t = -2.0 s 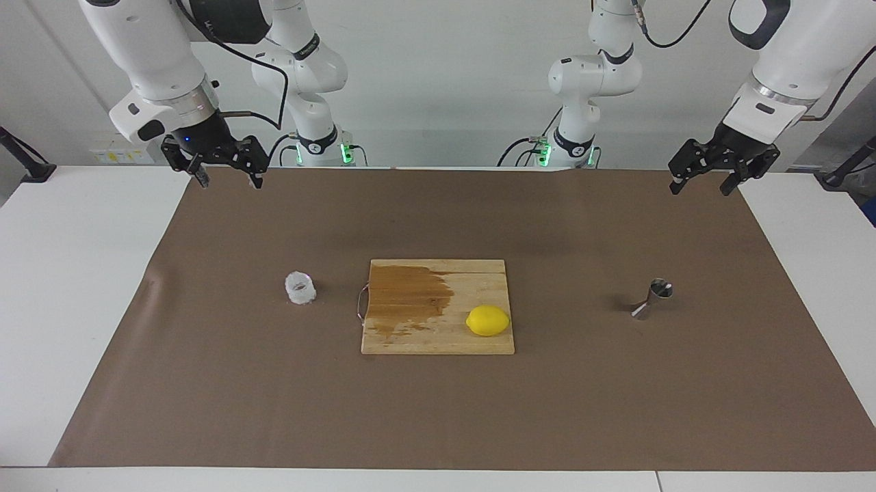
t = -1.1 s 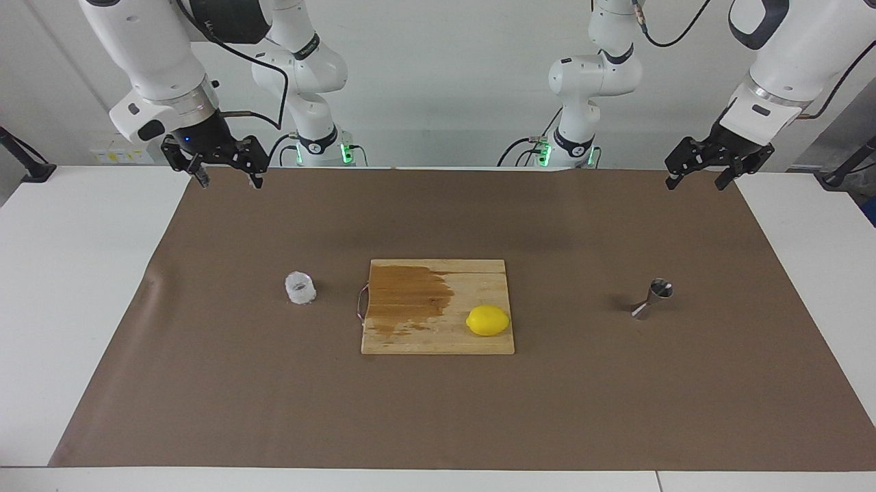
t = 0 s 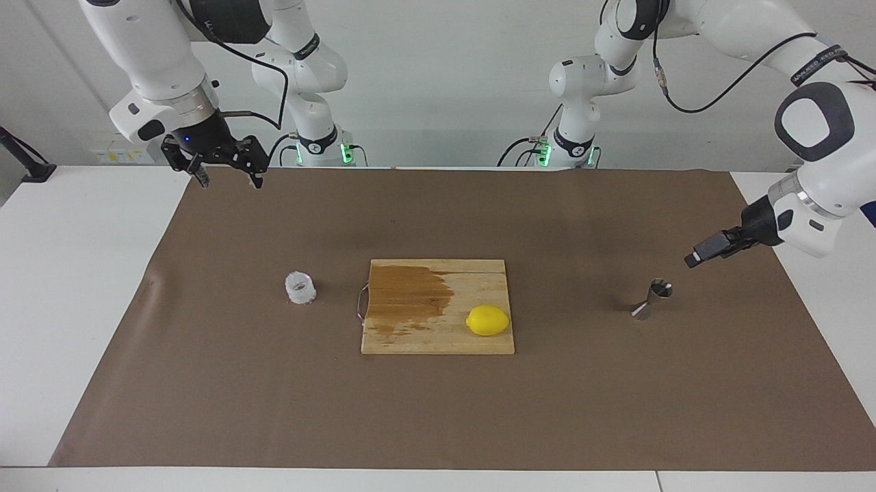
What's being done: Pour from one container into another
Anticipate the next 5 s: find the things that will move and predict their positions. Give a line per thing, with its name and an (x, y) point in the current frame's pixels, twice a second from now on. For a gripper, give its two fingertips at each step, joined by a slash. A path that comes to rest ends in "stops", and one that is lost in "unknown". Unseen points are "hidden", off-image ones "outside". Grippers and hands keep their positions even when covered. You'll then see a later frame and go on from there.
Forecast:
robot's left gripper: (691, 262)/(722, 253) (718, 319)/(727, 295) (715, 345)/(716, 316) (709, 352)/(698, 319) (704, 345)/(689, 310) (699, 338)/(682, 303) (682, 329)/(664, 295) (675, 324)/(656, 291) (666, 322)/(649, 289) (661, 322)/(642, 289) (659, 322)/(640, 290)

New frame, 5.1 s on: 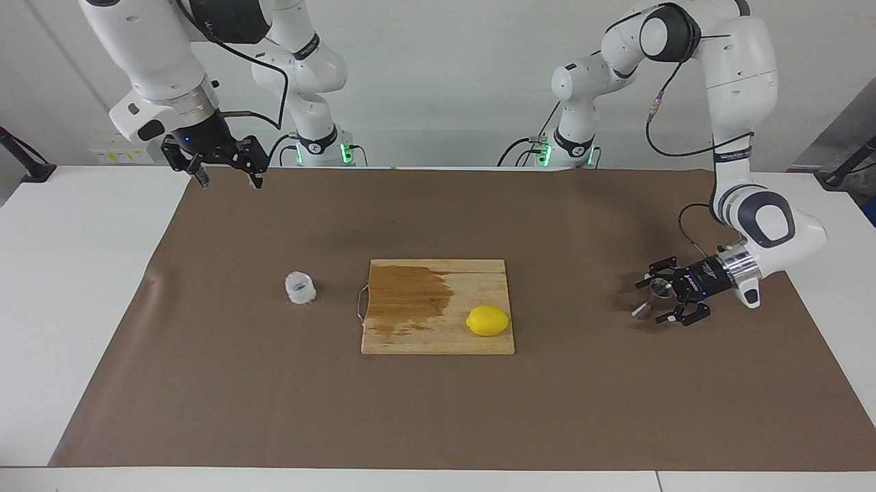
metal jigger: (652, 298) (652, 298) (652, 299) (647, 295) (619, 286) (554, 284) (485, 283) (453, 281) (438, 278) stops
robot's left gripper: (657, 321)/(639, 290) (651, 316)/(639, 297) (647, 312)/(642, 304) (646, 308)/(641, 300) (612, 298)/(607, 289) (547, 297)/(543, 288) (481, 297)/(476, 289) (447, 292)/(442, 285) (431, 289)/(427, 282) (433, 292)/(427, 284) (451, 304)/(431, 275)

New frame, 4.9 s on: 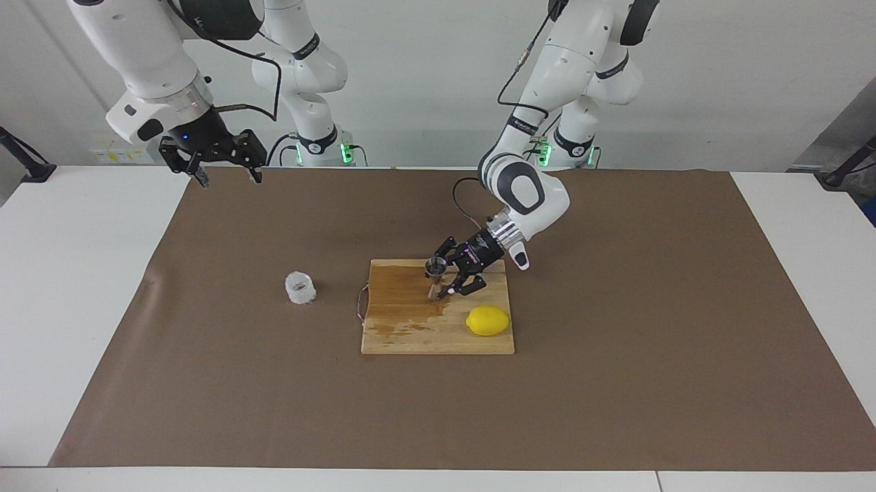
small clear plastic cup: (300, 287) (300, 287) (300, 287) (300, 287) (300, 287) (300, 287) (300, 287) (300, 287) (302, 285) (328, 269) (367, 259)
robot's left gripper: (444, 301)/(428, 275) (462, 307)/(444, 279) (486, 297)/(474, 272) (498, 287)/(505, 269) (543, 277)/(570, 265) (606, 259)/(647, 258) (664, 211)/(712, 214) (664, 195)/(712, 199) stops
robot's right gripper: (207, 186)/(257, 178) (197, 225)/(235, 193) (206, 243)/(226, 206) (244, 271)/(255, 235) (277, 295)/(284, 261) (287, 305)/(294, 272) (299, 305)/(306, 272) (306, 305)/(312, 276) (312, 301)/(316, 285) (347, 282)/(350, 264) (384, 281)/(392, 263)

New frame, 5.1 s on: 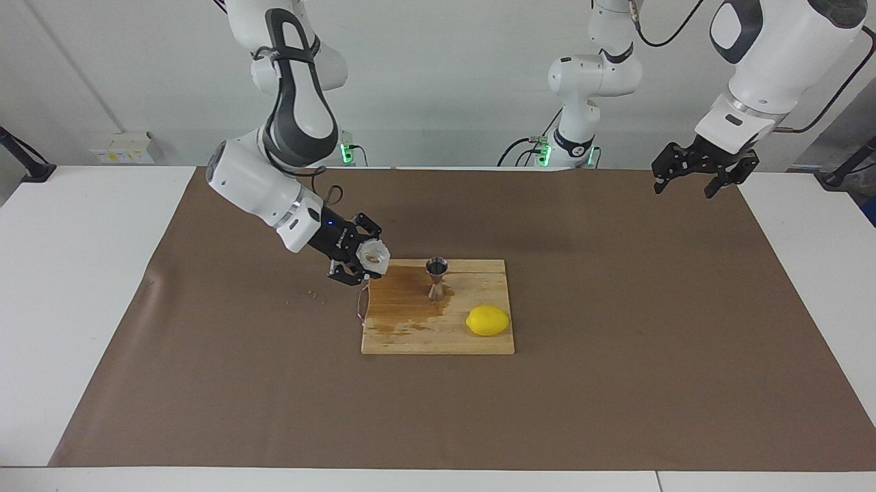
small clear plastic cup: (374, 257) (394, 256) (404, 253) (421, 248) (424, 248) (422, 249) (420, 250) (419, 251) (420, 251) stops
robot's right gripper: (390, 282)/(398, 265) (402, 275)/(404, 267) (410, 272)/(412, 264) (419, 271)/(420, 263) (420, 270)/(421, 263) (417, 271)/(418, 265) (416, 272)/(416, 266) (413, 275)/(414, 269) (416, 276)/(416, 270) (415, 278)/(415, 272) (426, 274)/(427, 267)

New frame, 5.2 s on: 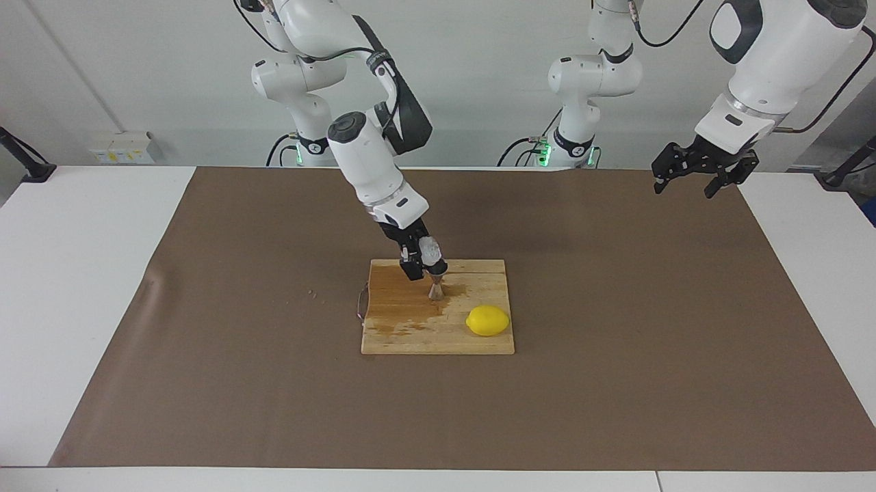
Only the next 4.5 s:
small clear plastic cup: (428, 251) (393, 261) (337, 268) (313, 275) (301, 286) (296, 288) stops
robot's right gripper: (427, 274)/(428, 267) (401, 283)/(402, 277) (345, 287)/(347, 280) (321, 300)/(323, 294) (312, 302)/(315, 293) (299, 309)/(309, 281) (267, 301)/(278, 272) (226, 288)/(242, 256) (221, 274)/(250, 247) (241, 262)/(280, 253)

